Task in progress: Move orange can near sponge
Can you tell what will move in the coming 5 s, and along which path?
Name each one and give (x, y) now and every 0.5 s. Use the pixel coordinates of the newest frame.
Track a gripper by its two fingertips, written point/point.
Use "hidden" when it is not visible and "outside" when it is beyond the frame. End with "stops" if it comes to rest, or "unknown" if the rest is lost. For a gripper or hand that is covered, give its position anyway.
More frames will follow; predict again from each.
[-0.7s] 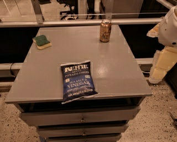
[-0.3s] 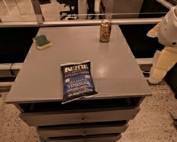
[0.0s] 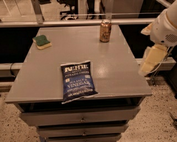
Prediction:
orange soda can: (105, 31) (105, 31) (105, 31) (105, 31) (105, 31) (105, 31) (105, 31) (106, 31) (106, 31) (106, 29) (104, 26)
robot gripper: (141, 74)/(142, 32) (128, 62)/(134, 26) (120, 55)/(129, 24) (115, 51)/(126, 22) (110, 48)/(123, 21) (105, 43)/(118, 21) (99, 39)/(113, 21) (96, 35)/(109, 22) (98, 32)/(106, 23) (99, 29)/(105, 23) (97, 26)/(103, 20)

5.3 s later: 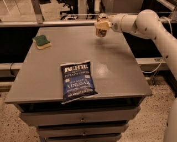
orange soda can: (102, 25) (94, 26) (81, 29) (70, 32) (63, 34) (57, 34) (54, 35) stops
robot gripper: (95, 25)/(101, 19) (87, 26)/(93, 20) (73, 29)/(79, 22) (62, 33)/(68, 25) (54, 35)/(61, 26) (48, 35)/(55, 27) (45, 36)/(52, 28) (45, 37)/(53, 27) (43, 41)/(57, 25) (45, 40)/(61, 23) (48, 39)/(64, 22)

